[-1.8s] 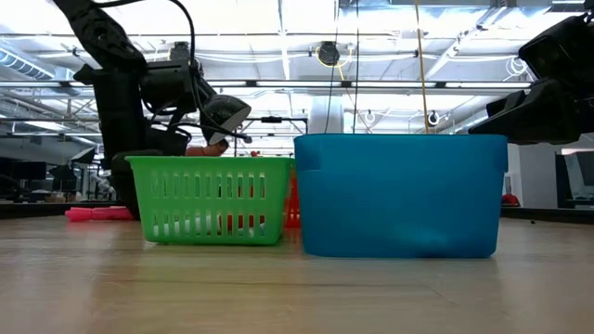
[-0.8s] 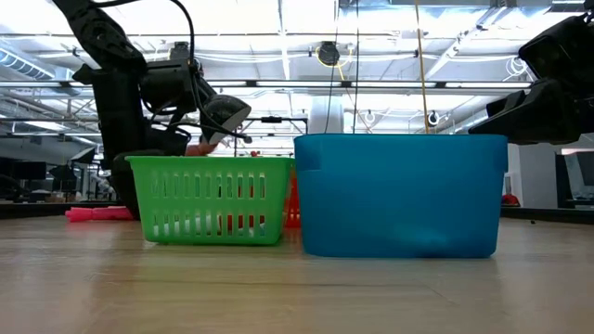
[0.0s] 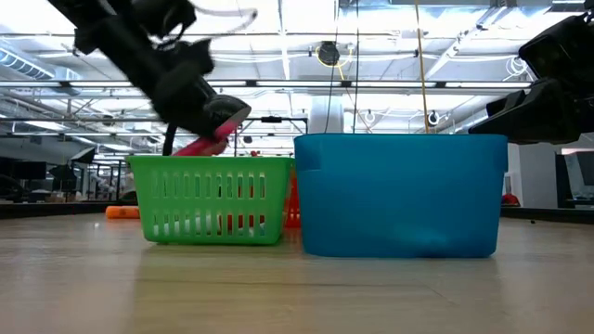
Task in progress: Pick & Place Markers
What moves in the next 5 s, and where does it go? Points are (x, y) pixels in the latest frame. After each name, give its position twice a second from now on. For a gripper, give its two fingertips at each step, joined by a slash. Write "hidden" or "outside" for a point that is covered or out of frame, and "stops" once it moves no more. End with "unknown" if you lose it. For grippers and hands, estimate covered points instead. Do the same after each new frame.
pink marker: (209, 138) (266, 74) (298, 137) hidden hidden hidden hidden hidden hidden hidden hidden
orange marker: (142, 212) (142, 212) (142, 212) (142, 212) (142, 212) (141, 212) (138, 212) (131, 213) (130, 213) (130, 213) (151, 208)
robot's left gripper: (211, 146)/(212, 145) (275, 59)/(276, 58) (311, 104)/(313, 103) (310, 155)/(314, 155) (288, 145)/(295, 146) (166, 178)/(170, 181) (146, 204)/(149, 210) (134, 222)/(136, 226) (141, 225)/(142, 226) (142, 224)/(143, 226) (147, 223)/(148, 225)

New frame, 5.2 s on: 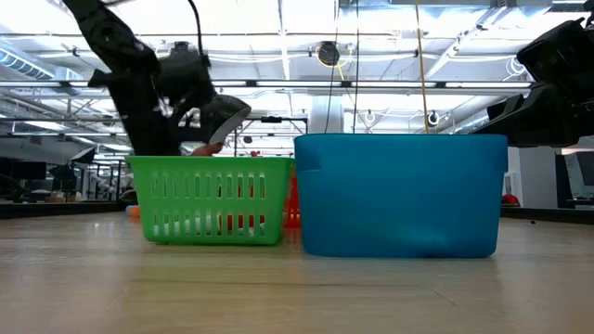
orange marker: (165, 204) (260, 118) (293, 87) hidden hidden hidden hidden hidden hidden hidden hidden
blue marker: (159, 211) (159, 211) (159, 211) (159, 211) (159, 211) (159, 211) (159, 211) (161, 212) (187, 180) (213, 149) (255, 90)
robot's left gripper: (175, 210)/(176, 211) (276, 82)/(278, 80) (307, 109)/(308, 109) (314, 173)/(318, 174) (276, 156)/(283, 158) (180, 182)/(185, 186) (157, 211)/(162, 217) (150, 224)/(154, 226) (158, 224)/(160, 225) (175, 212)/(176, 213) (256, 82)/(257, 81)

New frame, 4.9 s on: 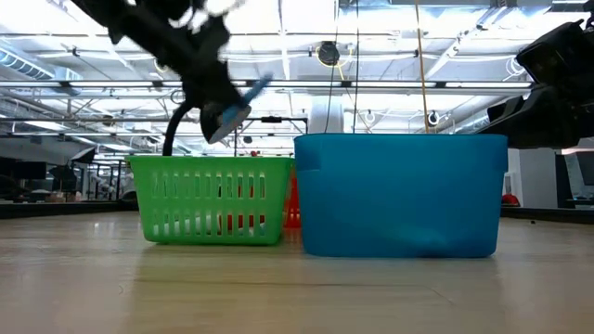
blue marker: (247, 99) (282, 76) (291, 132) hidden hidden hidden hidden hidden hidden hidden hidden
robot's left gripper: (240, 113)/(241, 112) (280, 82)/(281, 80) (292, 139)/(293, 138) (287, 150)/(296, 145) (235, 129)/(241, 116) (173, 101)/(175, 86) (175, 123)/(172, 108) (166, 90)/(152, 74) (146, 65)/(126, 49) (148, 82)/(129, 67) (149, 79)/(129, 64)
robot's right gripper: (465, 158)/(465, 158) (464, 157)/(464, 157) (464, 157)/(464, 157) (464, 158)/(464, 158) (465, 158)/(465, 158) (465, 158)/(465, 158) (466, 165)/(466, 165) (466, 166)/(466, 166) (470, 176)/(470, 176) (466, 163)/(466, 163) (476, 129)/(476, 129)

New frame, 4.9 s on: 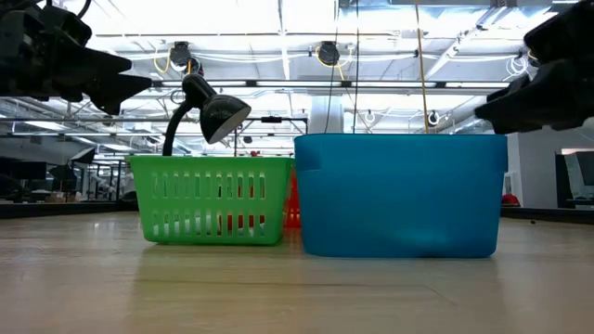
robot's right gripper: (468, 135)/(468, 135) (482, 112)/(482, 112) (469, 104)/(469, 104) (496, 91)/(496, 91) (480, 106)/(480, 106) (479, 115)/(479, 115) (473, 95)/(473, 95) (480, 93)/(480, 93) (481, 106)/(481, 106) stops

